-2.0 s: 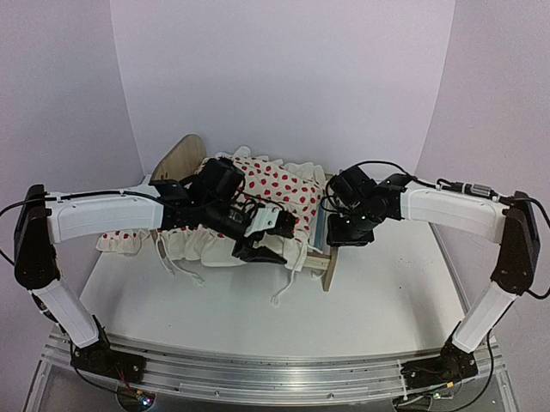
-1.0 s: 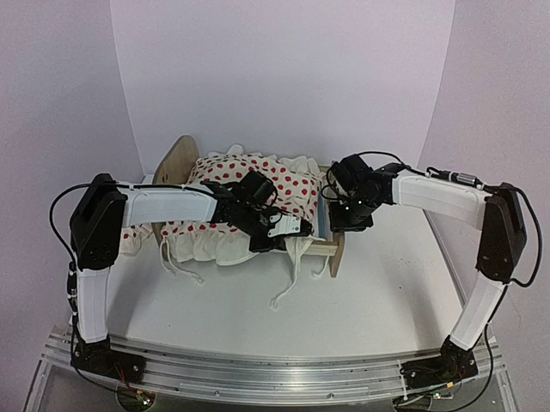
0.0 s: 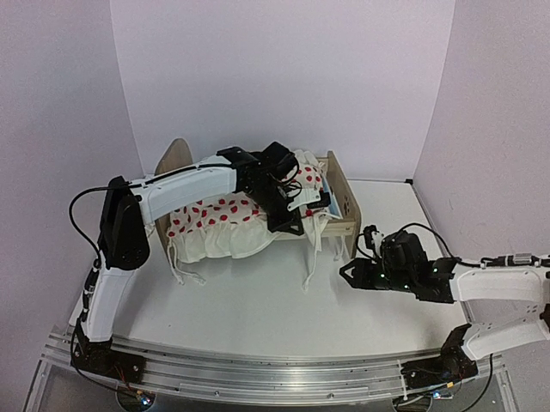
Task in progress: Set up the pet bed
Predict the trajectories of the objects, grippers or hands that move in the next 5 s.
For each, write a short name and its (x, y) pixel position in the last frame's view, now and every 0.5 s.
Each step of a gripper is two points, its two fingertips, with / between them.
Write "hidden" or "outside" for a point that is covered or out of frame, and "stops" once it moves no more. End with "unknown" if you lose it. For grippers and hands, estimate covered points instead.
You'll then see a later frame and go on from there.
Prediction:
wooden pet bed frame: (255, 199) (255, 199) (256, 197) (257, 197) (256, 198) (253, 202) (242, 206) (241, 208) (238, 211) stops
robot's left gripper: (300, 229)/(301, 233) (299, 229)/(300, 232) (306, 224)/(307, 227) (309, 221)/(310, 224) (312, 218)/(313, 221) (305, 226)/(306, 230) (280, 240)/(280, 244) (282, 215)/(279, 235) (282, 275)/(274, 295) (308, 293)/(302, 316) (315, 289)/(312, 305)
robot's right gripper: (342, 270)/(352, 272) (341, 251)/(353, 255) (332, 248)/(347, 252) (339, 238)/(356, 244) (352, 237)/(353, 237) (335, 252)/(335, 252) (325, 290)/(325, 290) (313, 309)/(314, 309) (304, 320)/(304, 320) (305, 311)/(305, 311) (303, 318)/(303, 318)

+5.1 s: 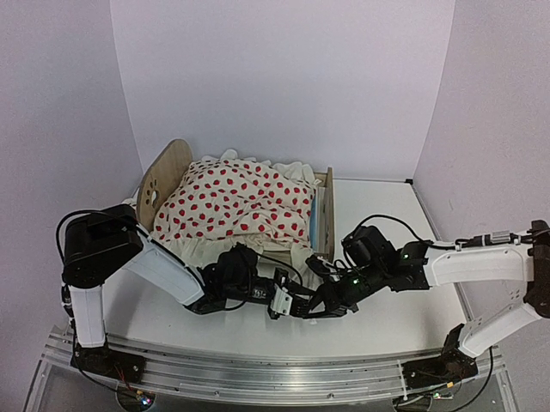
robot's left gripper: (318, 294)/(317, 301) (314, 291)/(314, 291) (300, 276)/(300, 276) (292, 270)/(292, 271) (291, 270)/(291, 271) (290, 270)/(290, 271) (289, 270)/(289, 271) (286, 282)/(285, 282) (281, 286)/(276, 303) (292, 257)/(295, 265) (293, 274)/(295, 279)
robot's right gripper: (303, 316)/(303, 316) (304, 306)/(307, 307) (314, 291)/(322, 294) (314, 297)/(329, 299) (305, 307)/(318, 292) (296, 300)/(307, 283) (300, 292)/(305, 287) (309, 301)/(309, 301) (307, 304)/(307, 303) (308, 299)/(309, 299) (308, 288)/(309, 288)

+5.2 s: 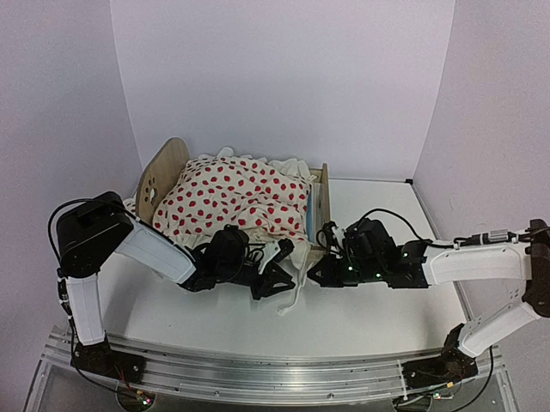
robot's left gripper: (290, 279)/(293, 285) (301, 268)/(307, 274) (302, 272)/(303, 273) (302, 271)/(302, 271) (293, 274)/(297, 284) (270, 262)/(271, 274) (273, 263)/(274, 270) (282, 255)/(283, 266) (287, 262)/(286, 272) (282, 259)/(281, 272) (278, 251)/(278, 261)
robot's right gripper: (309, 275)/(309, 275) (313, 272)/(313, 272) (314, 271)/(314, 271) (307, 260)/(307, 260) (294, 260)/(294, 260) (289, 260)/(289, 260) (287, 263)/(288, 263) stops

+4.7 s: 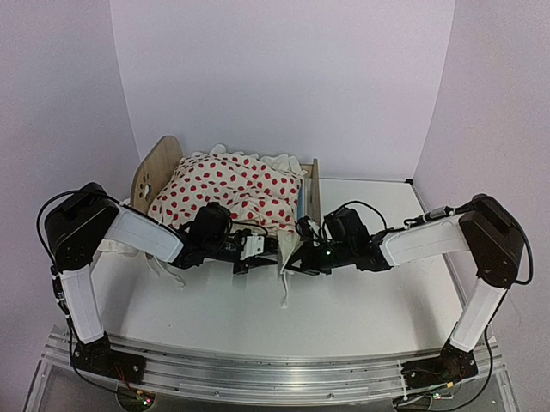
robot's left gripper: (276, 254)/(276, 263) (282, 252)/(282, 263) (284, 254)/(283, 264) (284, 264)/(284, 274) (287, 264)/(286, 276) (277, 258)/(276, 266) (281, 262)/(281, 269) (287, 259)/(287, 267) (285, 265)/(285, 266) stops
robot's right gripper: (286, 265)/(286, 265) (285, 263)/(285, 263) (285, 263)/(285, 263) (287, 266)/(287, 266) (289, 267)/(289, 267) (288, 265)/(288, 265) (288, 264)/(288, 264) (286, 262)/(286, 262) (286, 263)/(287, 264) (293, 268)/(312, 268) (281, 294)/(303, 290)

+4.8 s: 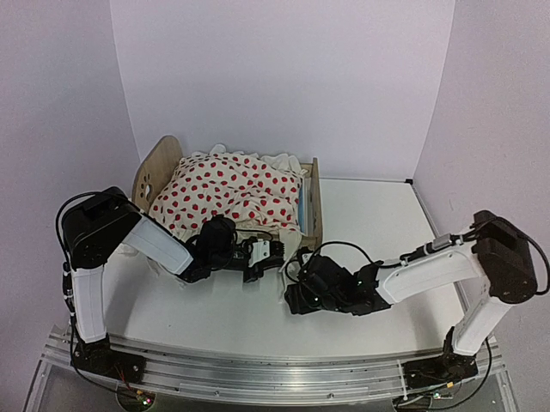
robot's left gripper: (285, 263)/(285, 263) (284, 264)/(284, 264) (280, 261)/(280, 262) (270, 271)/(270, 272) (261, 281)/(261, 281) (259, 285)/(259, 286) (262, 286)/(262, 286) (261, 283)/(254, 299) (233, 227)/(235, 255) (204, 240)/(212, 264) (214, 246)/(219, 273)
robot's right gripper: (286, 295)/(308, 291) (274, 290)/(294, 287) (309, 285)/(309, 285) (350, 242)/(350, 242) (320, 213)/(320, 212) (322, 208)/(322, 208) (297, 281)/(297, 281) (291, 303)/(306, 302) (279, 232)/(296, 234) (268, 258)/(292, 263) (282, 257)/(282, 257)

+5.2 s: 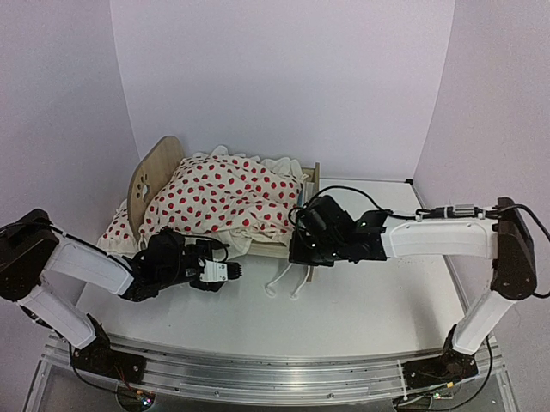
robot's left gripper: (227, 245)/(229, 274) (229, 243)/(229, 258) (221, 235)/(221, 235) (208, 222)/(208, 223) (220, 238)/(220, 253) (237, 241)/(236, 272) (225, 241)/(225, 242) (214, 222)/(214, 223) (213, 251)/(211, 273) (206, 206)/(210, 237) (129, 142)/(156, 159)
robot's right gripper: (293, 252)/(293, 252) (307, 246)/(308, 246) (311, 245)/(311, 245) (317, 247)/(317, 247) (315, 245)/(315, 245) (314, 246)/(314, 246) (312, 245)/(313, 245) (320, 243)/(320, 243) (308, 260)/(318, 264) (325, 200)/(346, 208) (309, 197)/(322, 200)

